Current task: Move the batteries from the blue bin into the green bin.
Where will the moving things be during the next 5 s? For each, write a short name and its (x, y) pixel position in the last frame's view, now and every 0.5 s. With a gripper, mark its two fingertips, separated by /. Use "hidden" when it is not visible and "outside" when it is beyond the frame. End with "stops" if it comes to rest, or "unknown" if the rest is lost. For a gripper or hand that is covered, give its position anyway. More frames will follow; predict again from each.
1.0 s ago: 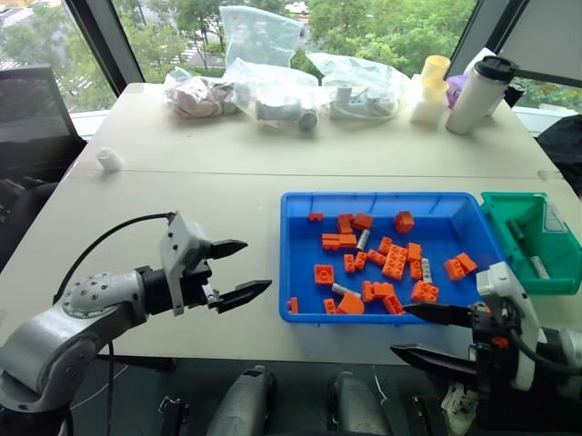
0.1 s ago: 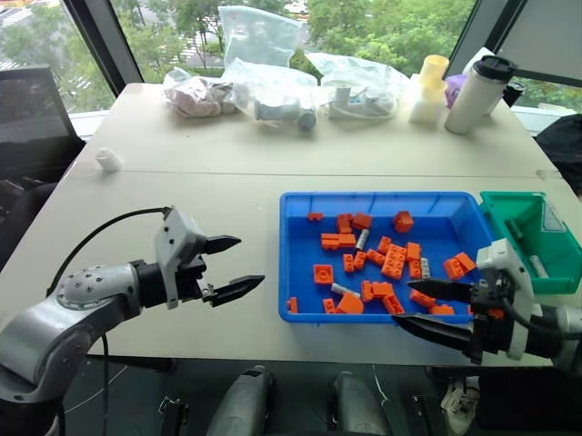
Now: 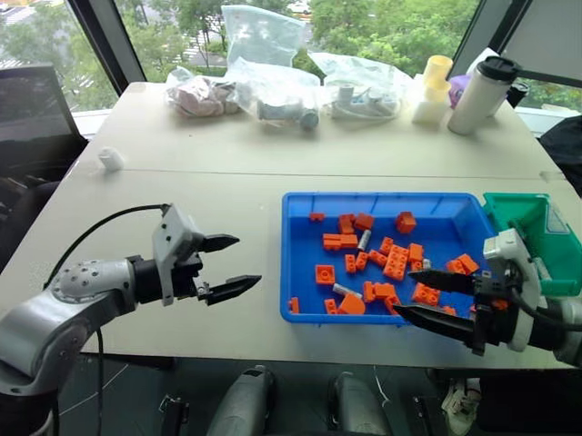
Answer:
grey battery: (347, 292) (340, 290) (340, 290) (340, 290) (379, 261) (475, 190) (525, 190) (505, 232) hidden hidden hidden
grey battery: (365, 240) (355, 236) hidden hidden hidden (359, 237) (355, 236) (354, 235) stops
grey battery: (426, 270) (418, 265) hidden (420, 266) hidden (422, 266) (418, 264) (416, 263) stops
large orange brick: (397, 263) (387, 257) (388, 258) hidden hidden (392, 258) (387, 257) (386, 256) stops
square orange brick: (426, 293) (417, 289) (419, 290) (419, 290) (419, 289) (421, 290) (417, 287) (416, 286) stops
left gripper: (239, 239)/(262, 277) (258, 247)/(260, 297) (264, 254)/(268, 304) (268, 248)/(276, 297) (283, 230)/(294, 278) (315, 192)/(328, 238) (327, 196)/(335, 241) (329, 202)/(334, 248) (291, 216)/(296, 263) stops
right gripper: (406, 273)/(392, 307) (360, 236)/(352, 275) (347, 264)/(337, 300) (336, 268)/(326, 298) (377, 253)/(373, 263) (472, 188)/(467, 194) (522, 189)/(518, 196) (509, 187)/(503, 197) (403, 205)/(377, 233) (364, 219)/(345, 248) (355, 221)/(338, 249)

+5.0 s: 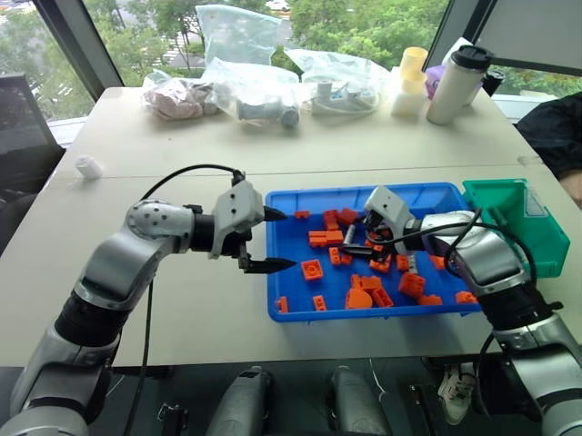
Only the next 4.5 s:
grey battery: hidden hidden hidden (497, 228) hidden hidden hidden hidden hidden (511, 234)
grey battery: (350, 234) (349, 234) (422, 220) (511, 203) hidden hidden (498, 214) (500, 215) (504, 217) (508, 219)
grey battery: (413, 262) (413, 262) (412, 261) (412, 261) (413, 261) (414, 262) (414, 262) (434, 244) (469, 216) (504, 187)
large orange brick: (382, 255) (389, 256) (388, 256) (387, 255) (388, 256) (389, 256) (389, 256) (390, 257) stops
left gripper: (287, 217)/(296, 263) (288, 216)/(297, 262) (315, 202)/(324, 247) (349, 183)/(358, 230) (330, 200)/(336, 249) (311, 217)/(313, 268) (311, 219)/(315, 269) (318, 211)/(325, 260) (331, 197)/(339, 244) (343, 183)/(354, 228)
right gripper: (355, 221)/(338, 249) (352, 224)/(340, 244) (422, 211)/(413, 224) (509, 193)/(503, 201) (472, 206)/(460, 228) (434, 220)/(417, 255) (426, 233)/(414, 270) (442, 226)/(424, 258) (477, 203)/(453, 227) (513, 181)/(482, 197)

